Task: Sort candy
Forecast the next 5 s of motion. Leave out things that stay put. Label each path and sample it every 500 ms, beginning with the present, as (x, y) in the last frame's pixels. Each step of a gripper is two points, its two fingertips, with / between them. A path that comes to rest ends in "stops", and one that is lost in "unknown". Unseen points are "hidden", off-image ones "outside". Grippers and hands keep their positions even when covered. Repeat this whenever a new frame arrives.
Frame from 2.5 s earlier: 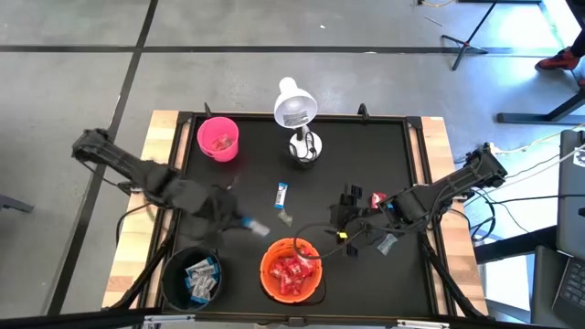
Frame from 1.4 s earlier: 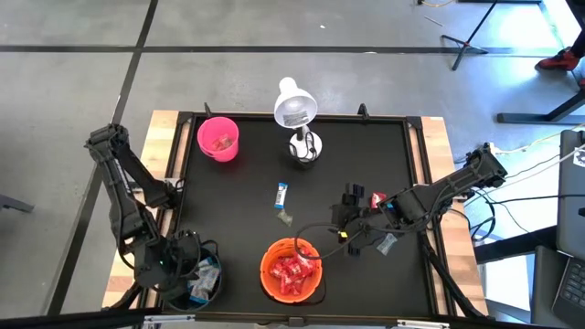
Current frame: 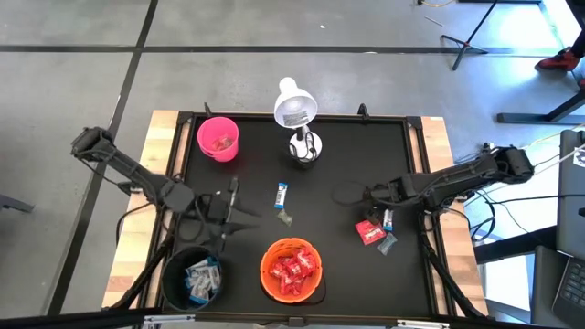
red candy packet: hidden hidden hidden (338, 236) (325, 253) (312, 254) (310, 258) (306, 257) stops
left gripper: (261, 216)/(258, 227) (270, 211)/(268, 221) (276, 211)/(275, 220) (282, 209)/(282, 218) (283, 206)/(283, 216) (282, 203)/(282, 213) (282, 204)/(282, 214) (281, 211)/(279, 221) (279, 225)/(274, 236) stops
right gripper: (372, 216)/(373, 202) (370, 214)/(370, 209) (353, 221)/(352, 217) (340, 238)/(338, 234) (328, 254)/(325, 249) (315, 257)/(310, 246) (316, 261)/(308, 243) (309, 253)/(305, 238) (316, 256)/(312, 239) (348, 246)/(342, 231) (367, 239)/(362, 226)

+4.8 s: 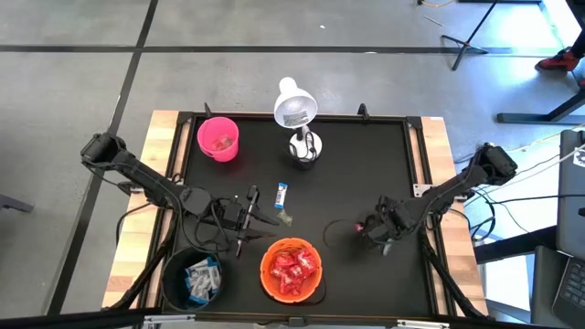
red candy packet: (370, 231) (367, 232) (359, 234) (345, 224) (329, 206) (314, 193) (304, 189) (303, 190) (290, 180) (265, 199) (270, 260)
left gripper: (280, 224)/(276, 235) (281, 222)/(277, 233) (282, 219)/(278, 230) (283, 211)/(282, 221) (286, 198)/(286, 208) (293, 190)/(294, 199) (301, 189)/(303, 197) (301, 190)/(303, 195) (286, 181)/(287, 184) (261, 199)/(262, 202) (271, 254)/(268, 258)
right gripper: (367, 240)/(361, 226) (366, 237)/(362, 229) (360, 236)/(358, 232) (348, 225)/(347, 222) (333, 207)/(334, 203) (319, 193)/(320, 189) (310, 189)/(311, 186) (306, 194)/(308, 187) (314, 198)/(319, 185) (337, 201)/(343, 187) (349, 208)/(354, 193)

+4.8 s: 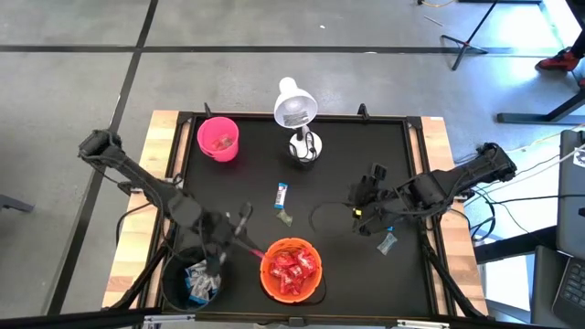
red candy packet: (260, 254) (285, 268) (292, 280) stops
gray translucent wrapped candy: (387, 243) (387, 243) hidden hidden hidden hidden hidden hidden (353, 225) (321, 218) (316, 216)
left gripper: (257, 249)/(255, 252) (292, 261)/(288, 267) (292, 248)/(285, 259) (266, 227)/(263, 239) (258, 210)/(255, 222) (257, 204)/(255, 216) (257, 202)/(255, 214) (261, 205)/(259, 217) (280, 208)/(279, 219) (296, 210)/(294, 221) (303, 208)/(301, 220)
right gripper: (346, 206)/(352, 191) (352, 211)/(356, 196) (363, 228)/(364, 213) (379, 246)/(377, 234) (384, 249)/(382, 236) (385, 247)/(383, 237) (386, 245)/(384, 240) (379, 243)/(378, 239) (353, 228)/(353, 225) (322, 222)/(322, 218) (318, 220)/(318, 216)

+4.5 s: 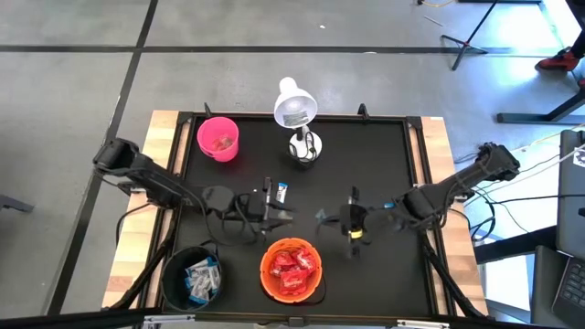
gray translucent wrapped candy: (321, 218) (316, 216) (312, 214) (306, 207) (298, 197) hidden hidden hidden hidden hidden hidden
left gripper: (296, 210)/(294, 221) (303, 208)/(301, 220) (309, 206)/(308, 220) (306, 201)/(306, 212) (298, 194)/(299, 199) (248, 156)/(248, 160) (226, 138)/(224, 143) (230, 135)/(228, 144) (241, 137)/(242, 149) (244, 154)/(244, 167) (252, 160)/(253, 173)
right gripper: (322, 222)/(322, 218) (318, 220)/(318, 216) (313, 217)/(313, 214) (317, 216)/(317, 209) (326, 215)/(326, 202) (335, 214)/(336, 200) (338, 216)/(339, 202) (344, 216)/(345, 202) (367, 218)/(368, 205) (378, 225)/(378, 211) (380, 224)/(380, 212)

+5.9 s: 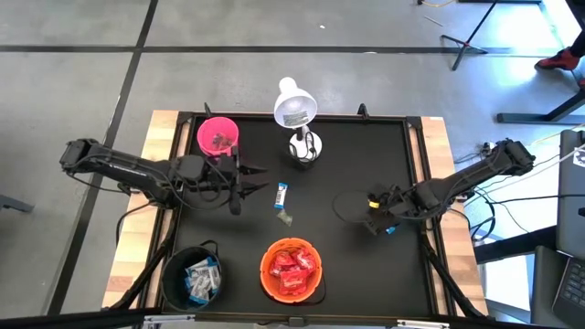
blue and white candy packet: (388, 220) (385, 219) (383, 217) (381, 216) (367, 215) (344, 216) (330, 219) (325, 221) (318, 220) (311, 217) (293, 219)
left gripper: (268, 170)/(270, 184) (270, 172)/(271, 186) (272, 174)/(273, 187) (274, 176)/(275, 189) (278, 182)/(278, 195) (291, 195)/(290, 209) (307, 205)/(304, 219) (320, 209)/(316, 223) (321, 212)/(318, 223) (314, 214)/(312, 221) (296, 220)/(295, 223)
right gripper: (385, 224)/(383, 214) (384, 222)/(382, 214) (384, 221)/(382, 215) (383, 219)/(381, 216) (369, 219)/(367, 215) (346, 222)/(345, 219) (331, 226)/(330, 222) (326, 228)/(325, 224) stops

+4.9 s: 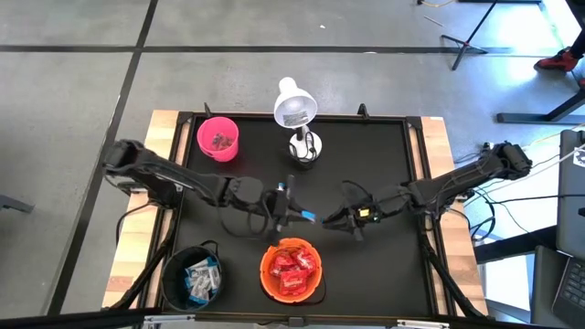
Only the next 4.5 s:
blue and white candy packet: (305, 215) (244, 237) (202, 258) (195, 270) (197, 273) (198, 277) stops
left gripper: (309, 216)/(308, 219) (245, 236)/(243, 239) (203, 255)/(199, 258) (197, 266)/(192, 270) (200, 268)/(192, 272) (202, 269)/(192, 275) (216, 244)/(208, 251) (237, 201)/(235, 209) (255, 192)/(254, 200) (273, 192)/(270, 201)
right gripper: (323, 228)/(321, 221) (327, 226)/(326, 220) (330, 226)/(329, 219) (330, 224)/(329, 218) (329, 220)/(328, 214) (328, 216)/(328, 210) (328, 207)/(328, 201) (329, 194)/(329, 188) (327, 192)/(329, 183) (325, 192)/(330, 180)

